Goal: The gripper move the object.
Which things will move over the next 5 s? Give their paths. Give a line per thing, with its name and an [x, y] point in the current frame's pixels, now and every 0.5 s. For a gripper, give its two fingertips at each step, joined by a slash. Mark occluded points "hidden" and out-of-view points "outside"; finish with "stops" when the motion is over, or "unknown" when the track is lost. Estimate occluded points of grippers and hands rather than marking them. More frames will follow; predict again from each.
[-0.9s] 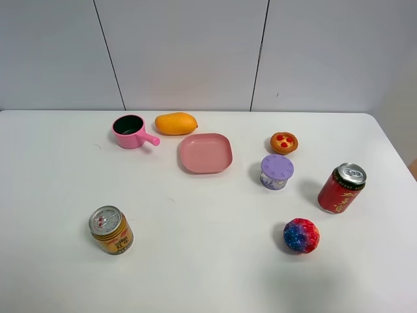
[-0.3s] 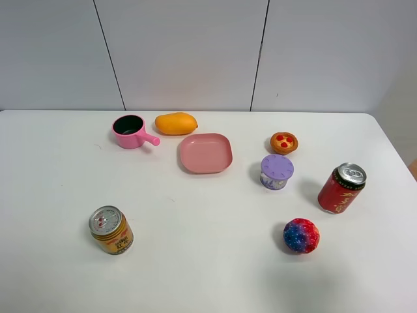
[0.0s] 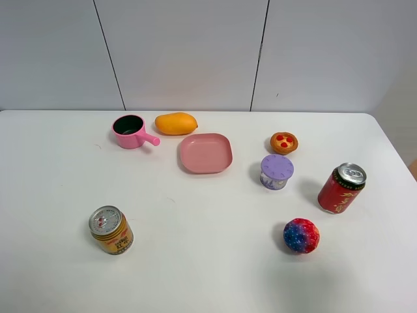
red drink can: [341, 188] [341, 188] [341, 188] [341, 188] [341, 188] [330, 164] [314, 132] [263, 118] [178, 141] [158, 166] [149, 178]
black robot gripper: outside outside [362, 161]/[414, 154] [345, 173]/[394, 170] [328, 185]/[373, 185] [314, 164]/[355, 162] [301, 133]/[338, 127] [251, 121]/[283, 110] [166, 145]/[191, 131] [148, 172]/[169, 156] [141, 187]/[160, 168]

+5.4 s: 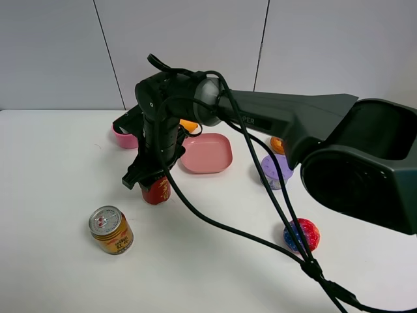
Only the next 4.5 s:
black robot gripper: [145, 188]/[163, 169] [142, 191]/[168, 165] [154, 78]/[190, 48] outside outside outside outside outside outside outside

